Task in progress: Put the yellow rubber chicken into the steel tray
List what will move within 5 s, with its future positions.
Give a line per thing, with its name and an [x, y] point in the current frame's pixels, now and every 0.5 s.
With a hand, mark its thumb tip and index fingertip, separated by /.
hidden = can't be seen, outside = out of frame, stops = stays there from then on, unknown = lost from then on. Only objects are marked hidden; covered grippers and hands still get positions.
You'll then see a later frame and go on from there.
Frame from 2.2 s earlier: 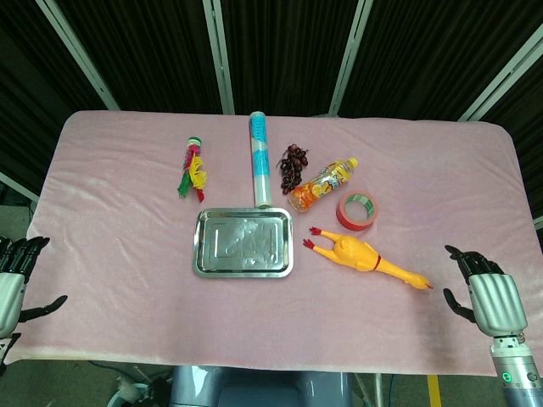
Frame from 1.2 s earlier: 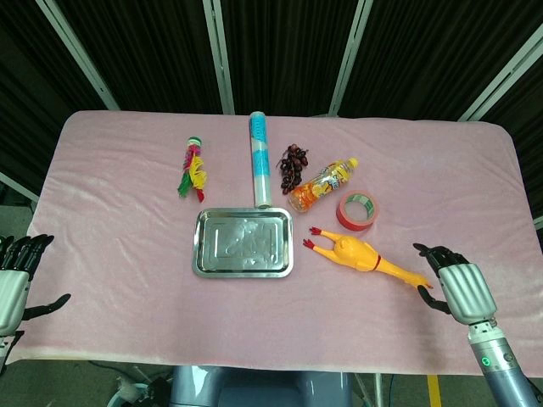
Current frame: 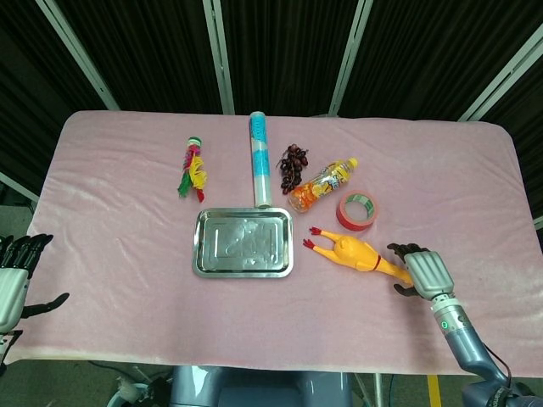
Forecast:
yellow rubber chicken: [362, 257] [362, 257] [363, 255] [365, 246] [368, 248] [364, 249] [347, 254] [313, 259] [291, 259] stops
left robot hand: [69, 294]/[53, 237] [65, 295]/[48, 237] [63, 298]/[47, 240] [65, 299]/[50, 242] [81, 297]/[71, 238] [116, 291]/[115, 233] [169, 287]/[179, 230] [224, 287]/[243, 231] [252, 283]/[270, 227] [263, 281]/[280, 226] [270, 268]/[283, 232]
right robot hand: [395, 285]/[388, 247] [396, 282]/[394, 259] [393, 276]/[392, 258] [396, 264]/[395, 253] [401, 266]/[397, 253] [397, 269]/[393, 255] [381, 273]/[377, 258] [350, 276]/[345, 261] [328, 277]/[324, 261] [322, 277]/[318, 263] [323, 279]/[320, 265]

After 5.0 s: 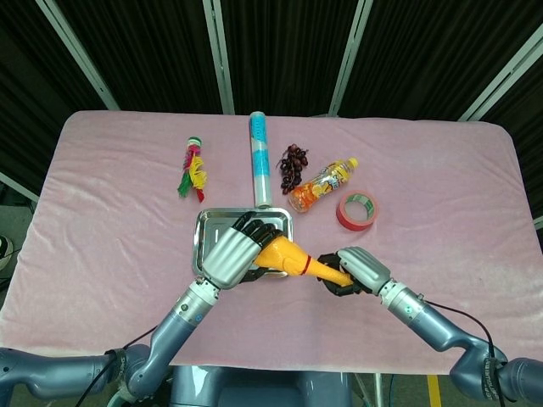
yellow rubber chicken: [288, 259] [294, 257] [300, 260] [300, 254] [301, 258] [302, 261] [302, 258] [303, 256] [304, 257] stops
left robot hand: [270, 268]/[283, 232] [272, 265]/[286, 231] [277, 270]/[288, 236] [276, 272]/[293, 216] [282, 270]/[296, 228] [282, 271]/[296, 235] [282, 272]/[297, 223] [283, 272]/[299, 214] [285, 270]/[300, 223] [289, 268]/[300, 235] [288, 269]/[300, 230]
right robot hand: [323, 279]/[320, 265] [325, 279]/[322, 265] [329, 279]/[325, 264] [331, 276]/[327, 260] [330, 280]/[327, 264] [331, 281]/[327, 265] [332, 279]/[329, 263] [333, 278]/[330, 262] stops

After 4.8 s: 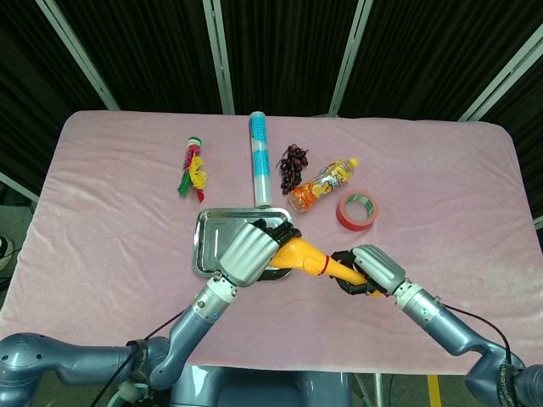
yellow rubber chicken: [308, 259] [307, 257] [311, 252] [308, 246] [285, 242] [255, 247] [247, 241] [247, 242] [256, 239] stops
left robot hand: [289, 268]/[300, 235] [287, 270]/[300, 224] [282, 270]/[294, 208] [240, 275]/[248, 210] [181, 279]/[179, 212] [150, 277]/[141, 211] [150, 274]/[141, 209] [148, 272]/[138, 207] [148, 270]/[137, 205] [143, 269]/[132, 203] [105, 263]/[82, 200]
right robot hand: [336, 278]/[333, 263] [338, 276]/[334, 261] [342, 274]/[339, 259] [338, 268]/[334, 252] [316, 261]/[312, 246] [289, 260]/[283, 244] [279, 254]/[273, 238] [277, 256]/[272, 240] [290, 265]/[267, 214] [301, 258]/[281, 207] [376, 234]/[375, 221]

